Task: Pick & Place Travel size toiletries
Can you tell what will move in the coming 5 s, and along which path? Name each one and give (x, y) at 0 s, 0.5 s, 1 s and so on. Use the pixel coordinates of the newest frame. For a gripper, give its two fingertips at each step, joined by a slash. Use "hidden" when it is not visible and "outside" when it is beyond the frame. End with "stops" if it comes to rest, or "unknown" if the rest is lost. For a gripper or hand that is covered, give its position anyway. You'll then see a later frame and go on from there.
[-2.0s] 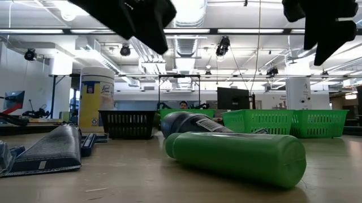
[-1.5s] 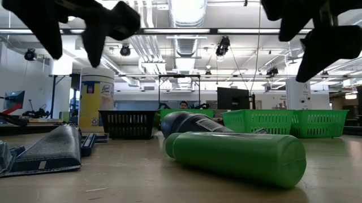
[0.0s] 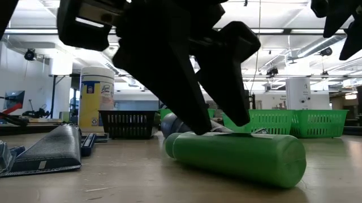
green bottle: (236, 158) (232, 158) (213, 113) (168, 70) hidden hidden hidden hidden hidden hidden hidden
wrapped blue razor: (8, 157) (8, 157) (8, 157) (8, 157) (8, 157) (8, 157) (8, 157) (8, 157) (9, 157) (43, 141) (192, 61)
blue razor: (90, 143) (90, 143) (90, 143) (90, 143) (90, 143) (90, 143) (90, 143) (92, 143) (98, 143) stops
dark blue tube: (52, 151) (52, 151) (52, 151) (52, 151) (52, 151) (52, 151) (52, 151) (56, 151) (71, 150) stops
robot's left gripper: (236, 117)/(200, 123) (226, 156)/(180, 168) (204, 150)/(180, 153) (168, 57)/(175, 50) (135, 96)/(146, 90) (124, 101)/(144, 92) (52, 55)/outside (35, 139)/outside (25, 167)/outside (5, 111)/outside (186, 63)/(187, 62)
robot's right gripper: (327, 40)/(342, 60) (329, 41)/(341, 60) (330, 41)/(341, 60) (329, 42)/(340, 61) (322, 41)/(334, 60) (319, 42)/(332, 60) (321, 43)/(333, 60) (322, 43)/(335, 61) (324, 43)/(336, 61) (325, 45)/(337, 62) (321, 45)/(335, 61)

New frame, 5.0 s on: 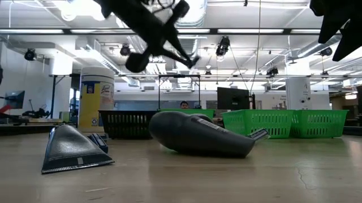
blue razor: (98, 143) (98, 143) (98, 143) (98, 143) (100, 129) (151, 89) hidden hidden hidden hidden hidden
blue razor: (252, 138) (252, 138) (252, 138) (252, 138) (252, 138) (252, 138) (252, 138) (252, 138) (252, 138) (242, 122) (224, 95)
robot's left gripper: (186, 63)/(187, 62) (178, 98)/(188, 90) (110, 80)/(85, 78) (102, 132)/(81, 134) (101, 147)/(90, 148) (163, 71)/(164, 69) (176, 94)/(185, 87) (167, 38)/(176, 20) (124, 24)/(130, 7) (119, 22)/(124, 5) (117, 23)/(121, 5)
robot's right gripper: (321, 45)/(335, 61) (321, 45)/(335, 61) (322, 45)/(335, 61) (321, 45)/(336, 61) (320, 45)/(336, 61) (321, 45)/(335, 61) (312, 39)/(327, 59) (268, 65)/(287, 84) (232, 113)/(252, 118) (223, 139)/(240, 138) (236, 145)/(240, 145)

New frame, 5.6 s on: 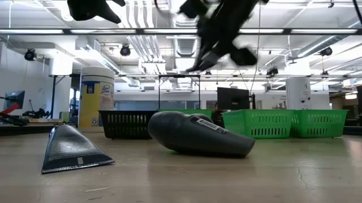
dark blue tube: (71, 150) (71, 150) (71, 150) (72, 150) (72, 150) (93, 132) (143, 89) (194, 45) (221, 18) (224, 27) (235, 52)
robot's left gripper: (118, 23)/(123, 7) (110, 25)/(110, 9) (60, 48)/(3, 34) (83, 115)/(34, 115) (79, 143)/(32, 147) (68, 144)/(41, 146) (150, 66)/(145, 65) (187, 40)/(190, 35) (210, 29)/(213, 24) (209, 32)/(212, 28) (184, 60)/(189, 57)
robot's right gripper: (200, 71)/(201, 72) (183, 83)/(195, 92) (228, 58)/(244, 70) (255, 54)/(272, 67) (265, 57)/(280, 69) (265, 53)/(281, 65) (262, 26)/(282, 50) outside/(253, 34) (229, 0)/(242, 28) (233, 13)/(236, 19) (246, 45)/(246, 45)

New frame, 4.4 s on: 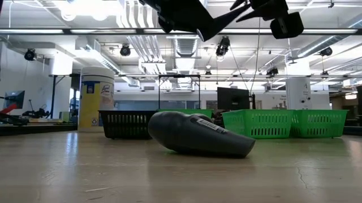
dark blue tube: (221, 23) (233, 46) (244, 79) (245, 103) hidden hidden hidden hidden hidden hidden hidden
grey bottle with barcode: (200, 135) (200, 135) (200, 135) (200, 135) (200, 135) (200, 135) (185, 111) (170, 87) (164, 61) (173, 33) (210, 8)
robot's left gripper: (209, 32)/(212, 27) (193, 51)/(197, 47) (157, 76)/(162, 76) (140, 77)/(144, 79) (153, 75)/(143, 72) (174, 91)/(150, 86) (185, 136)/(162, 141) (180, 119)/(169, 118) (148, 76)/(163, 63) (169, 40)/(174, 23) (202, 20)/(208, 12)
robot's right gripper: (232, 11)/(237, 21) (242, 38)/(242, 38) (264, 71)/(264, 71) (250, 93)/(250, 93) (247, 87)/(254, 84) (267, 76)/(278, 72) (276, 75)/(284, 71) (277, 69)/(286, 66) (280, 52)/(296, 53) (275, 39)/(289, 53) outside/(249, 20)

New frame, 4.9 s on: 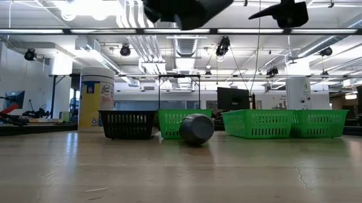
grey bottle with barcode: (207, 9) (223, 2) (224, 3) (253, 26) (290, 61) (302, 92) (301, 117) stops
dark grey bottle: (196, 129) (196, 129) (196, 129) (196, 129) (196, 129) (196, 129) (196, 129) (195, 129) (189, 130) (163, 130) (150, 129)
robot's left gripper: (195, 23)/(200, 15) (219, 10)/(228, 1) (221, 9)/outside (217, 17)/(226, 8) (178, 67)/(184, 61) (176, 67)/(182, 62) (163, 75)/(165, 70) (194, 77)/(170, 89) (203, 105)/(179, 116) (194, 114)/(171, 113) (183, 102)/(165, 99)
robot's right gripper: outside/(250, 18) outside/(245, 17) outside/(241, 8) outside/(244, 9) (303, 52)/(308, 54) (304, 88)/(311, 87) (298, 84)/(314, 84) (287, 47)/(298, 55) (290, 44)/(302, 54) (291, 52)/(302, 60) (285, 53)/(296, 61)

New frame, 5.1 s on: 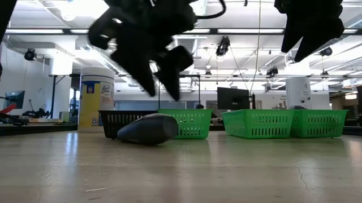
dark grey bottle: (149, 129) (146, 129) (145, 129) (166, 96) (188, 63) (210, 30) (235, 38) (260, 46) (288, 56) (298, 87) (302, 100)
robot's left gripper: (177, 97)/(156, 93) (154, 129)/(128, 131) (136, 139)/(118, 141) (166, 90)/(157, 88) (189, 46)/(191, 42) (197, 49)/(199, 45) (204, 45)/(206, 41) (205, 42)/(207, 36) (182, 45)/(187, 39) (180, 46)/(185, 40) (178, 48)/(181, 43)
robot's right gripper: (284, 53)/(296, 62) (267, 40)/(281, 56) (237, 42)/(255, 67) (252, 14)/(267, 42) outside/(248, 28) (218, 1)/(236, 31) (211, 5)/(228, 34) (215, 13)/(225, 31) (280, 46)/(294, 53) (289, 80)/(303, 85) (288, 93)/(306, 99)

